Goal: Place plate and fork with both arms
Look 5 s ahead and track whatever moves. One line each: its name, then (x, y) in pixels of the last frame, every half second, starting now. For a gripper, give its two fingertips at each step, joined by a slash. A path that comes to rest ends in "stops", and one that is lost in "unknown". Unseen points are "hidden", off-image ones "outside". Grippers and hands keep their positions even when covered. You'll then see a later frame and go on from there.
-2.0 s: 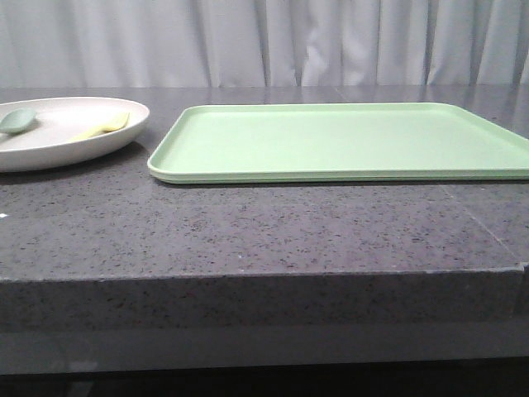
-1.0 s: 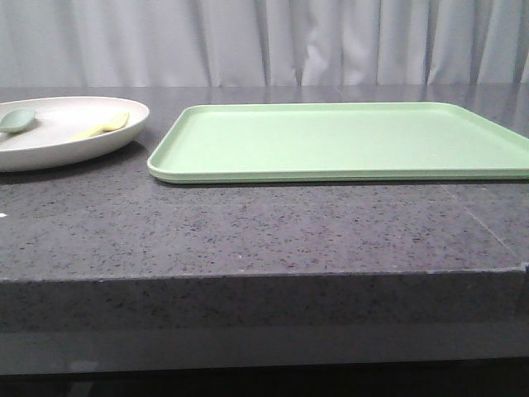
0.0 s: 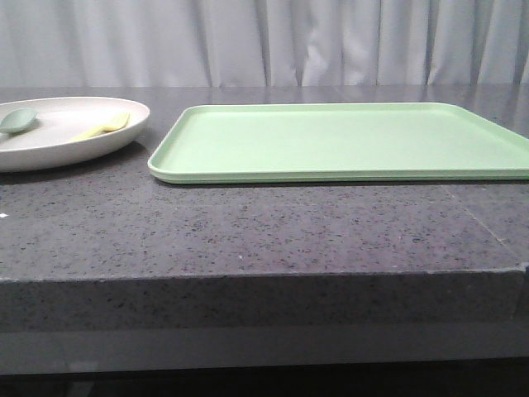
pale pink plate: (60, 134) (60, 134) (60, 134) (60, 134) (60, 134) (60, 134) (60, 134) (60, 134) (72, 98) (88, 53) (148, 30)
yellow fork: (99, 128) (99, 128) (99, 128) (99, 128) (99, 128) (99, 128) (99, 128) (99, 128) (120, 90) (146, 40) (209, 18)
grey-green spoon: (13, 122) (13, 122) (13, 122) (13, 122) (13, 122) (13, 122) (13, 122) (13, 122) (26, 88) (42, 45) (102, 23)
robot's left gripper: outside outside outside outside outside outside outside outside outside outside (30, 28)/(32, 25)

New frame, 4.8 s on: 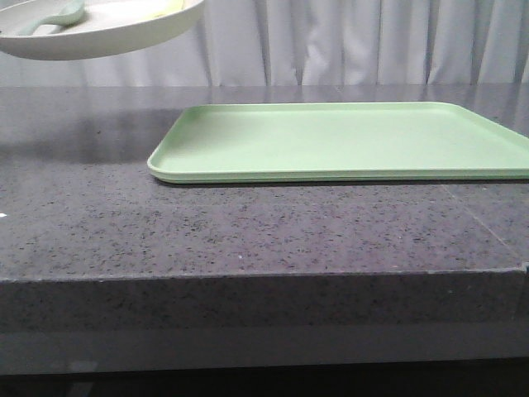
pale pink plate: (98, 25) (230, 37) (273, 98) (289, 124) stops
yellow fork: (163, 10) (286, 32) (318, 98) (331, 125) stops
grey-green spoon: (52, 18) (184, 32) (226, 91) (243, 117) stops
robot's left gripper: outside (125, 51)/(127, 49) (196, 115)/(198, 113) (196, 132)/(198, 130) (182, 140)/(209, 120) (142, 65)/(179, 44) outside outside outside stops
robot's right gripper: outside outside outside outside outside outside outside outside (398, 9)/(467, 14) (335, 100)/(397, 98) (326, 119)/(384, 117)

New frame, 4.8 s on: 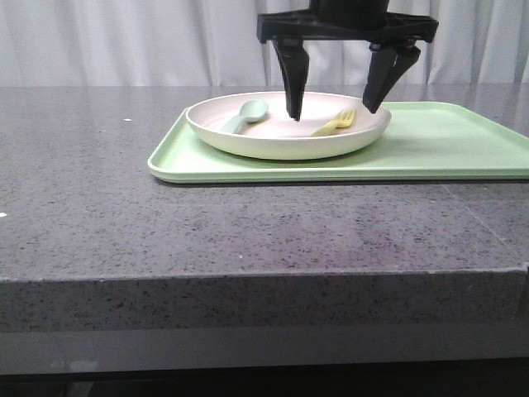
pale pink plate: (288, 126) (288, 126) (288, 126) (288, 126) (290, 126) (292, 126) (296, 126) stops
yellow fork: (331, 126) (331, 126) (331, 126) (332, 126) (334, 127) (335, 127) (326, 126) (325, 122) (350, 109) (477, 51) (484, 112)
robot's right gripper: (322, 110)/(381, 109) (321, 129)/(378, 128) (317, 128)/(373, 128) (319, 136)/(373, 135) (329, 139)/(364, 139) (330, 139)/(364, 139) (337, 140)/(354, 140) (340, 140)/(349, 140) (351, 117)/(360, 117) (495, 58)/(506, 57) (485, 131)/(496, 132)

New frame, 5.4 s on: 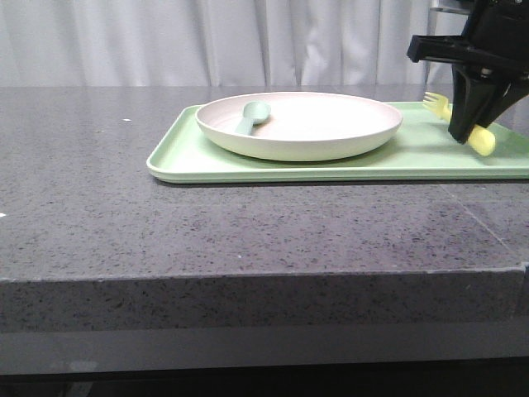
yellow fork: (460, 124) (450, 143) stops
robot's right gripper: (480, 138)/(490, 139) (469, 148)/(501, 151) (487, 95)/(527, 99) outside outside outside outside outside stops

